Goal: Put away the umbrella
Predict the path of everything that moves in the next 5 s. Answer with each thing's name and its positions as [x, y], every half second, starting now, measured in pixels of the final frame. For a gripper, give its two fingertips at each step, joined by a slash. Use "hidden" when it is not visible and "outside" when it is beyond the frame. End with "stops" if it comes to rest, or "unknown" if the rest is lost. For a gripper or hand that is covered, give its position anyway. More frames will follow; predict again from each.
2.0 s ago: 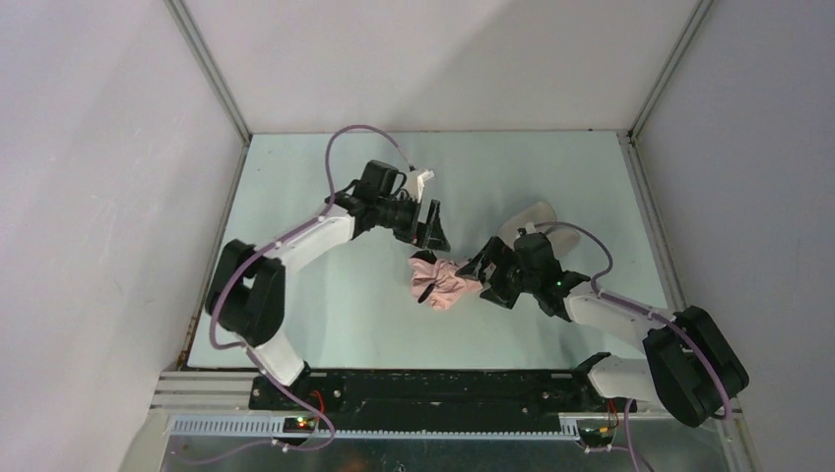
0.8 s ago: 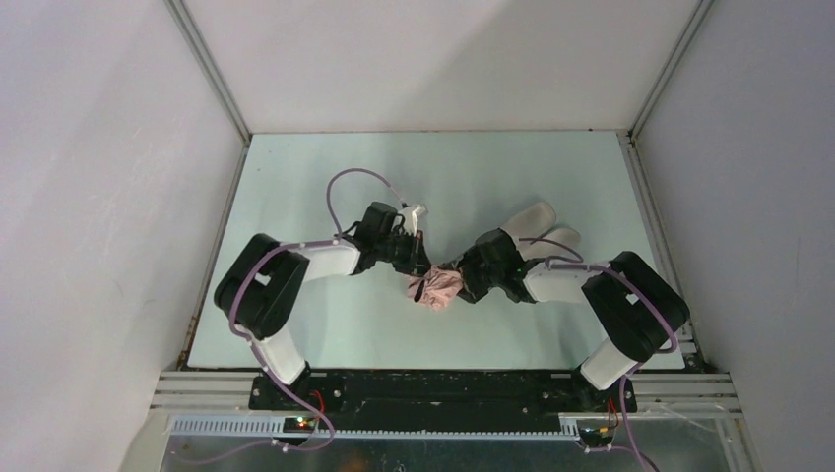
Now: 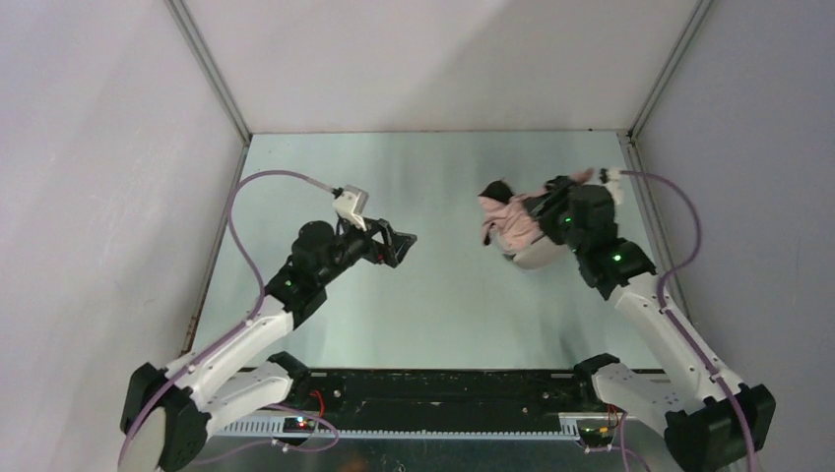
pink and black folding umbrella: [524, 213] [546, 236] [518, 253] [493, 258] [501, 247] [488, 249] [447, 272] [440, 291] [428, 284] [414, 263] [414, 262]
lavender clamshell case: [535, 240] [531, 237] [507, 241] [471, 274] [462, 283] [457, 289] [455, 303] [455, 299] [452, 296] [452, 296] [460, 299]
robot's left gripper: [386, 223]/[415, 236] [374, 223]/[403, 225] [400, 234]/[428, 239] [406, 237]/[436, 243] [418, 270]/[443, 273] [441, 274]/[441, 274] [433, 275]/[445, 284] [414, 255]/[435, 261] [414, 254]/[435, 258] [411, 261]/[432, 266] [383, 240]/[414, 246]
robot's right gripper: [526, 203]/[538, 215] [566, 224]/[579, 235] [531, 238]/[544, 246] [480, 262]/[494, 266] [517, 233]/[533, 234] [492, 235]/[508, 226] [458, 276]/[466, 258] [448, 288]/[451, 271] [444, 296]/[445, 259] [444, 293]/[458, 253] [492, 263]/[525, 261]

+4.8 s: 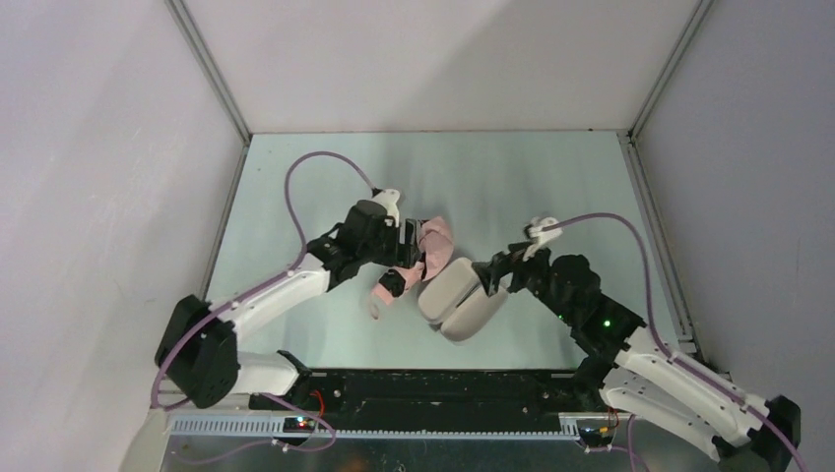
pink and black folding umbrella: [414, 262] [416, 263] [417, 262] [410, 262] [428, 263] [441, 271] [450, 276] [451, 274] [449, 276] [443, 276] [438, 275]
lavender clamshell case: [461, 299] [459, 299] [457, 299] [455, 294] [464, 290] [465, 292] [465, 292] [463, 288] [456, 285] [449, 283] [444, 280]
robot's left gripper: [393, 248]/[419, 254] [388, 255]/[419, 261] [411, 262]/[419, 262] [409, 261]/[409, 261] [424, 262]/[424, 262] [436, 283]/[436, 283] [447, 276]/[447, 276] [450, 276]/[450, 276] [457, 276]/[457, 276] [434, 271]/[451, 275] [419, 266]/[446, 270]
robot's right gripper: [473, 264]/[506, 246] [493, 284]/[519, 297] [475, 300]/[491, 311] [483, 299]/[483, 299] [493, 293]/[493, 293] [490, 297]/[490, 297] [485, 298]/[485, 298] [485, 295]/[485, 295] [464, 268]/[468, 272] [444, 264]/[453, 271] [444, 258]/[452, 266]

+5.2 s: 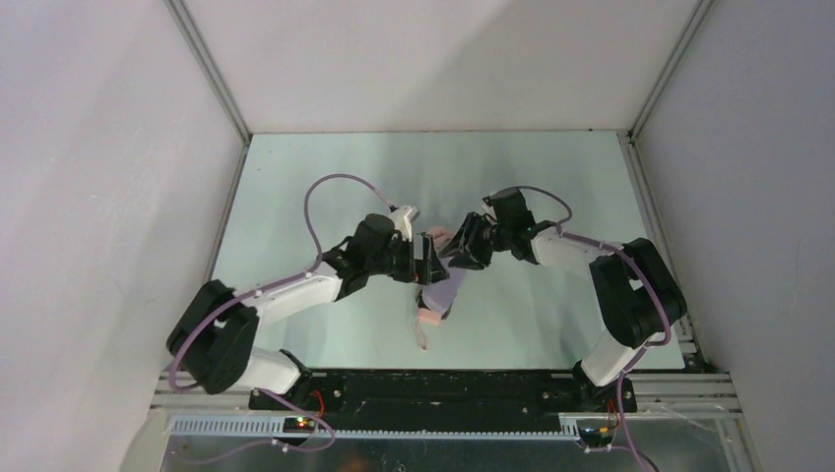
pink and black folding umbrella: [437, 275] [436, 273] [440, 274] [445, 276] [444, 271] [437, 264] [423, 263] [408, 266] stops
lavender clamshell case: [442, 279] [441, 278] [444, 276] [448, 274] [446, 269] [441, 265] [426, 266] [410, 272] [408, 272] [411, 276] [413, 280]
robot's left gripper: [421, 271]/[448, 275] [425, 288]/[440, 288] [436, 284]/[441, 284] [442, 292]/[447, 291] [439, 291]/[444, 289] [434, 278]/[447, 278] [430, 279]/[434, 280] [403, 282]/[411, 283] [403, 287]/[411, 290] stops
robot's right gripper: [441, 255]/[450, 263] [439, 250]/[453, 261] [468, 258]/[488, 272] [446, 265]/[465, 277] [444, 263]/[450, 269] [434, 254]/[439, 257] [444, 254]/[459, 254] [467, 288]/[488, 270] [432, 309]/[441, 288] [413, 292]/[415, 288] [432, 273]/[432, 273]

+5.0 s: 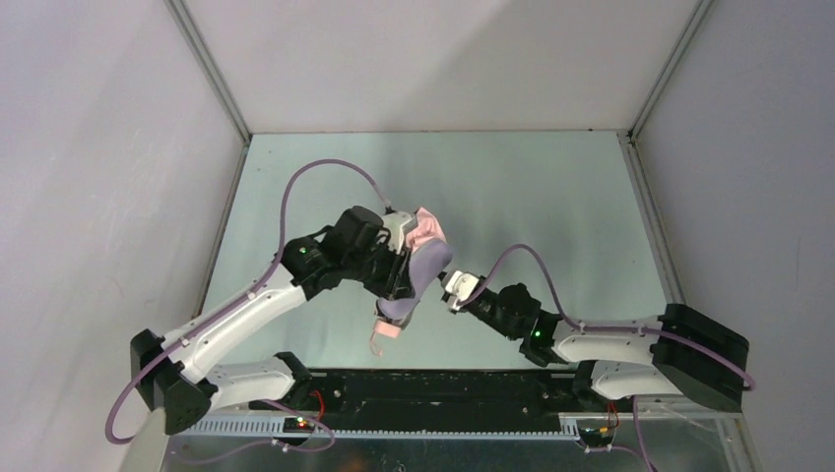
pink and black folding umbrella: [410, 270] [420, 276] [406, 293] [417, 286] [429, 303] [435, 319] [440, 321] [444, 317] [450, 314] [449, 316] [444, 321]
lavender clamshell case: [414, 280] [421, 287] [407, 298] [420, 295] [431, 315] [437, 326] [444, 327] stops
robot's left gripper: [404, 289]/[412, 294] [409, 294]/[417, 300] [394, 306]/[403, 312] [409, 300]/[417, 308] [425, 322]/[429, 332] [425, 312]/[434, 333] [436, 303]/[448, 321] [429, 302]/[443, 322] [420, 303]/[437, 322] [425, 306]/[438, 320] [428, 308]/[441, 324]
robot's right gripper: [436, 269]/[436, 269] [459, 264]/[459, 264] [490, 238]/[499, 231] [474, 267]/[498, 240] [458, 313]/[464, 276] [451, 306]/[453, 294] [456, 322]/[459, 308] [463, 301]/[484, 285] [488, 289]/[510, 289] [488, 306]/[496, 305] [467, 302]/[468, 301]

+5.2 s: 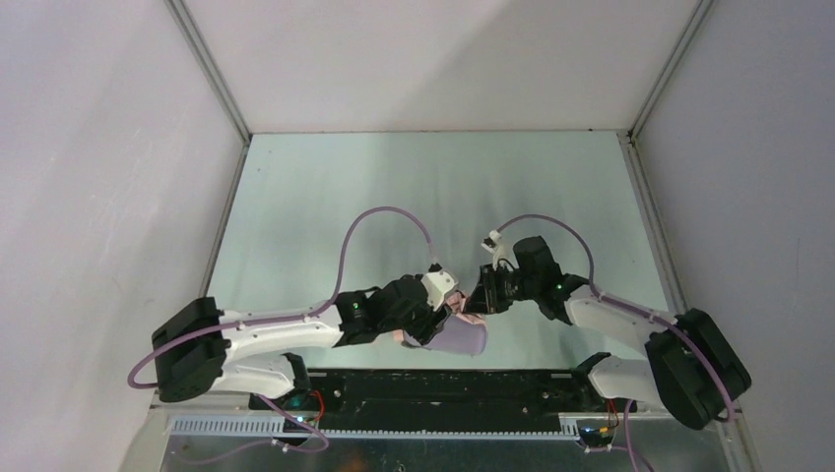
pink and black folding umbrella: [442, 322] [438, 330] [434, 332] [434, 333] [428, 338] [427, 335] [427, 330] [429, 322] [432, 319] stops
robot's left gripper: [428, 310]/[442, 328] [414, 320]/[433, 340] [405, 332]/[428, 349] [416, 347]/[430, 359] [432, 345]/[444, 357] [435, 344]/[446, 356] [425, 318]/[440, 332] [430, 306]/[444, 319] [433, 303]/[447, 316] [427, 310]/[441, 324] [405, 315]/[423, 335]
robot's right gripper: [462, 309]/[464, 309] [456, 320]/[457, 319] [457, 322]/[457, 321] [456, 322]/[457, 322] [448, 334]/[448, 334] [445, 341]/[445, 341] [446, 334]/[446, 334] [452, 321]/[456, 320] [465, 314]/[484, 315] [472, 303]/[489, 309] [481, 307]/[499, 323]

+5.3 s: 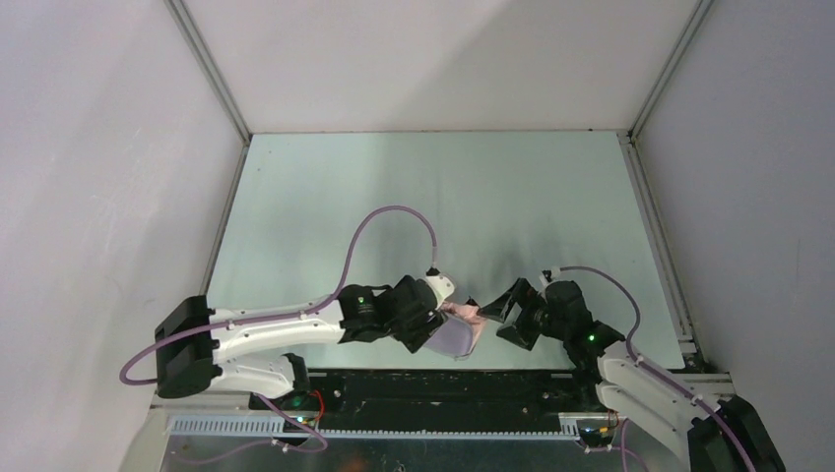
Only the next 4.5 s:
robot's left gripper: [404, 312]/[423, 335] [409, 326]/[431, 349] [404, 333]/[429, 353] [403, 331]/[429, 351] [416, 304]/[441, 327] [394, 292]/[421, 318] [372, 282]/[396, 317] [395, 300]/[393, 341] [409, 301]/[404, 340] [415, 288]/[416, 327]
robot's right gripper: [479, 313]/[497, 333] [455, 324]/[474, 334] [438, 338]/[450, 340] [437, 340]/[445, 340] [453, 313]/[462, 309] [448, 317]/[457, 312] [447, 316]/[455, 311] [447, 317]/[454, 311] [445, 317]/[452, 312] [436, 325]/[442, 318]

